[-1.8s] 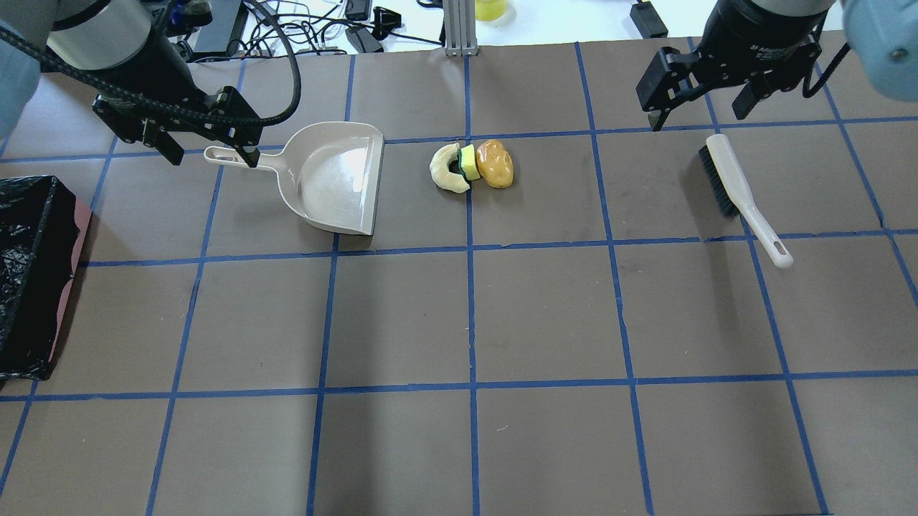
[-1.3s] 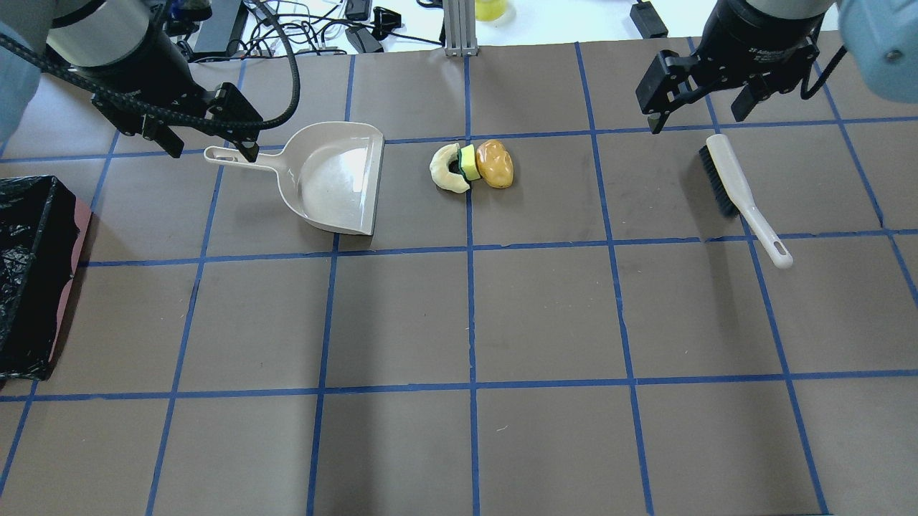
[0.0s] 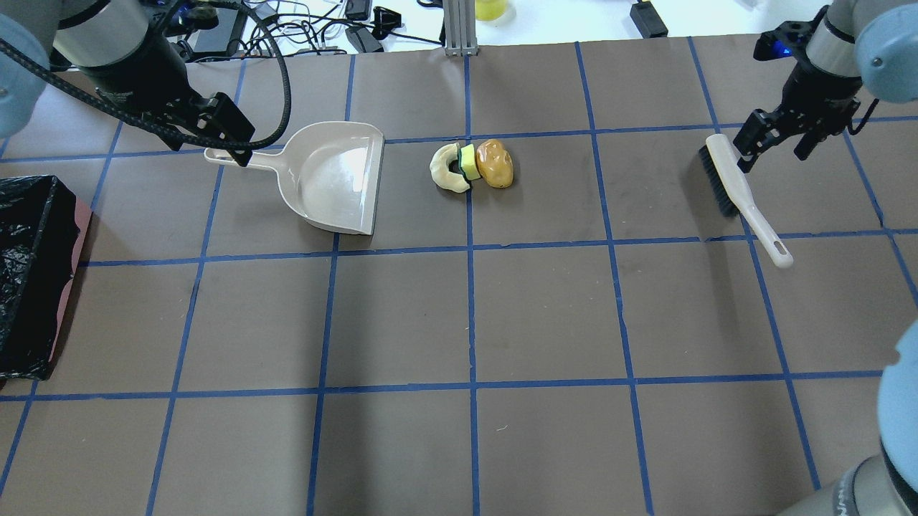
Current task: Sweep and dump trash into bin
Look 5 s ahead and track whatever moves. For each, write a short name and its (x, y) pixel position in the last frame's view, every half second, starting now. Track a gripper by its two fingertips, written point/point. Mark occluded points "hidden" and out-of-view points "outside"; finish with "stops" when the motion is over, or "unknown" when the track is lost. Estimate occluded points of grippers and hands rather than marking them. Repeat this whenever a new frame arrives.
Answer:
white hand brush with black bristles: (740, 193) (740, 193) (736, 195) (732, 193) (703, 173) (638, 159) (578, 167) (536, 173) (506, 178) (479, 181) (462, 182)
pale curved food piece: (448, 169) (448, 169) (448, 169) (448, 169) (448, 169) (448, 169) (448, 169) (448, 169) (437, 169) (417, 169) (402, 168)
yellow-green sponge: (466, 163) (466, 163) (466, 163) (466, 163) (466, 163) (466, 163) (466, 163) (466, 163) (456, 163) (434, 163) (419, 162)
orange-brown bread roll: (495, 163) (495, 163) (495, 163) (495, 163) (495, 163) (495, 163) (495, 163) (494, 163) (482, 164) (460, 166) (445, 166)
robot's left gripper: (185, 148)/(248, 161) (220, 134)/(265, 158) (225, 123)/(244, 159) (217, 123)/(215, 163) (229, 123)/(225, 161) (233, 132)/(229, 169) (245, 143)/(240, 176) (247, 151)/(243, 177) (246, 158)/(244, 172) stops
robot's right gripper: (743, 171)/(796, 160) (743, 235)/(791, 222) (748, 252)/(788, 239) (760, 249)/(774, 245) (722, 228)/(737, 224) (647, 213)/(663, 210) (582, 222)/(598, 219) (538, 228)/(553, 226) (510, 239)/(525, 238) (482, 239)/(497, 238) (464, 240)/(479, 240)

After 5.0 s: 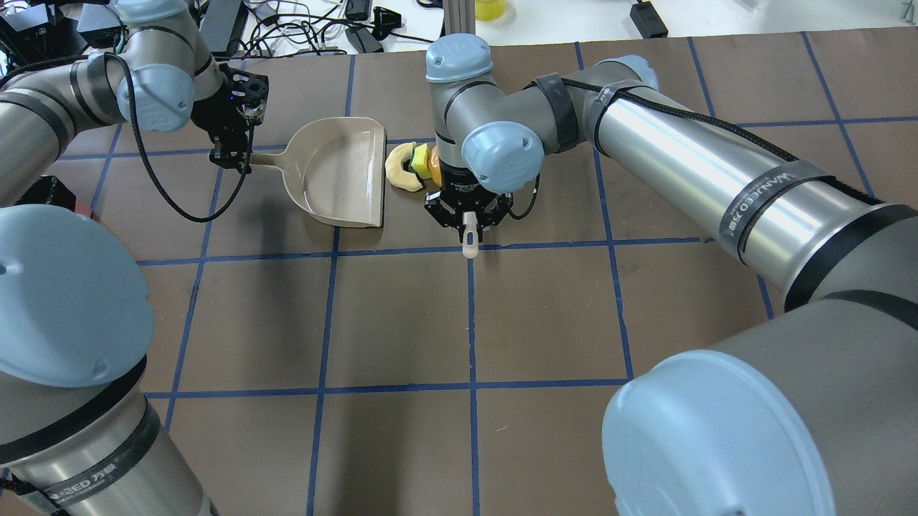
beige dustpan: (324, 169) (329, 172) (333, 173) (333, 173) (334, 173) (337, 173) (340, 172) (315, 159) (246, 158) (135, 171) (41, 200)
white hand brush with black bristles: (462, 182) (436, 180) (410, 179) (382, 180) (374, 177) (400, 166) (426, 156) (525, 124) (632, 120) (711, 143) (742, 160)
pale curved food piece: (402, 168) (378, 165) (357, 163) (339, 163) (330, 163) (334, 161) (338, 159) (314, 147) (249, 143) (148, 153) (49, 183)
yellow-green sponge: (419, 162) (395, 159) (372, 158) (352, 161) (342, 164) (347, 166) (352, 167) (328, 154) (258, 152) (149, 164) hidden
orange-brown bread roll: (445, 166) (420, 167) (395, 169) (383, 171) hidden hidden (346, 195) (321, 183) (248, 182) (131, 199) hidden
robot's left gripper: (250, 161)/(248, 175) (261, 160)/(258, 173) (262, 158)/(259, 172) (262, 158)/(259, 171) (263, 159)/(260, 172) (262, 163)/(259, 176) (265, 163)/(262, 176) (253, 159)/(252, 172) (172, 158)/(169, 172) (61, 171)/(54, 187) outside
robot's right gripper: (464, 240)/(479, 240) (437, 240)/(452, 240) (411, 233)/(426, 234) (383, 234)/(398, 234) (358, 233)/(373, 234) (372, 234)/(387, 234) (420, 218)/(436, 218) (516, 180)/(531, 180) (633, 177)/(650, 177) (726, 196)/(742, 195) (756, 216)/(772, 215)

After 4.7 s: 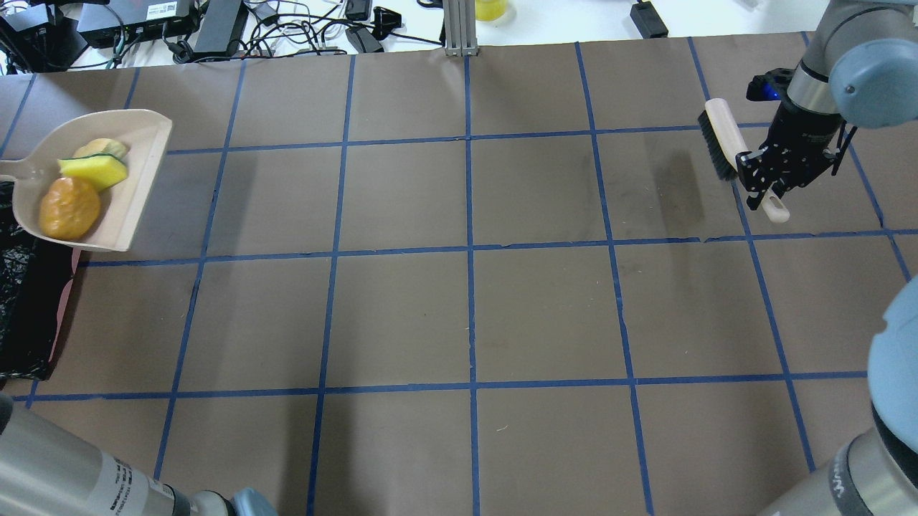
beige dustpan: (76, 178) (12, 218) (4, 222) hidden hidden hidden hidden hidden hidden hidden hidden
white hand brush with black bristles: (739, 155) (745, 164) (742, 169) (740, 172) (739, 176) (738, 180) stops
pale curved food piece: (95, 158) (11, 204) hidden hidden hidden hidden hidden hidden (3, 248) (9, 261) (11, 262)
yellow-green sponge: (93, 171) hidden hidden hidden hidden hidden hidden hidden hidden (4, 274) hidden
orange-brown bread roll: (69, 208) hidden hidden hidden hidden hidden hidden hidden (4, 297) stops
robot's right gripper: (750, 207)/(766, 206) (757, 218)/(772, 217) (753, 222)/(768, 221) (751, 224)/(766, 223) (749, 229)/(764, 228) (747, 231)/(765, 230) (742, 231)/(770, 230) (745, 223)/(777, 221) (758, 178)/(816, 173) (759, 130)/(829, 124) (667, 102)/(742, 99)

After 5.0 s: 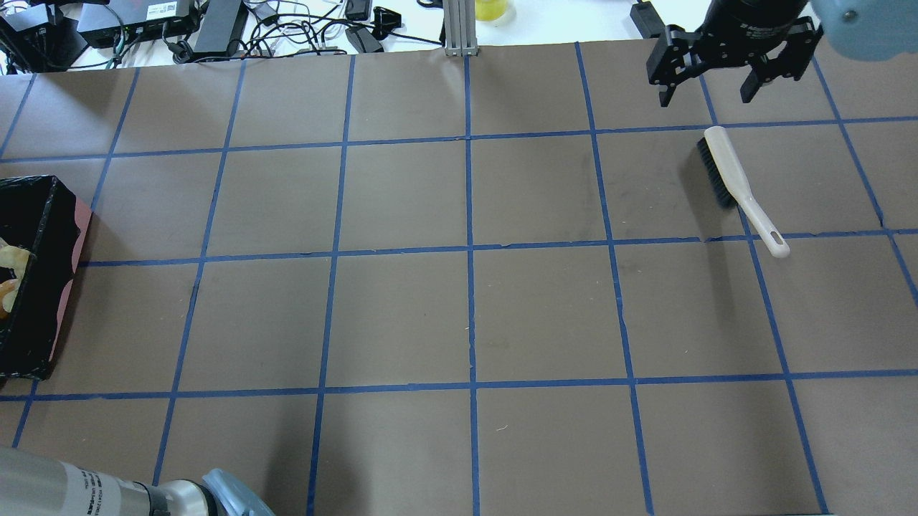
beige dustpan: hidden hidden hidden (7, 195) (57, 162) (144, 136) (241, 127) (294, 141) (314, 166) (319, 171) (320, 173)
robot's left gripper: outside outside outside outside outside (78, 104)/(72, 121) (178, 111)/(174, 126) (216, 127)/(212, 141) (242, 142)/(236, 155) (245, 143)/(240, 156) (248, 149)/(243, 162)
robot's right gripper: (666, 102)/(741, 99) (645, 97)/(723, 93) (642, 93)/(722, 89) (637, 103)/(716, 98) (637, 115)/(716, 109) (639, 126)/(719, 120) stops

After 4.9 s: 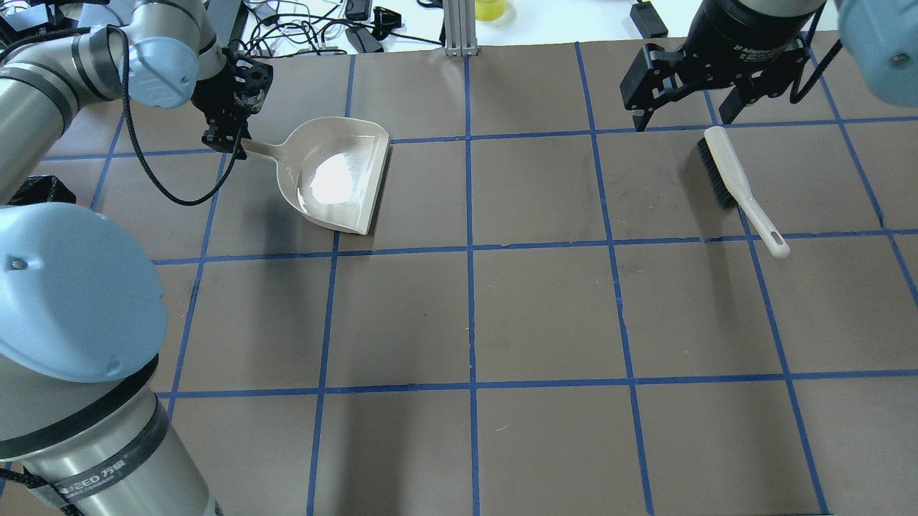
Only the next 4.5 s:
robot's left gripper: (247, 147)/(242, 160) (249, 149)/(243, 165) (256, 130)/(249, 157) (283, 103)/(290, 134) (272, 98)/(297, 129) (232, 124)/(273, 148) (208, 162)/(260, 179) (196, 146)/(255, 155) (187, 146)/(255, 149) (177, 145)/(252, 147)

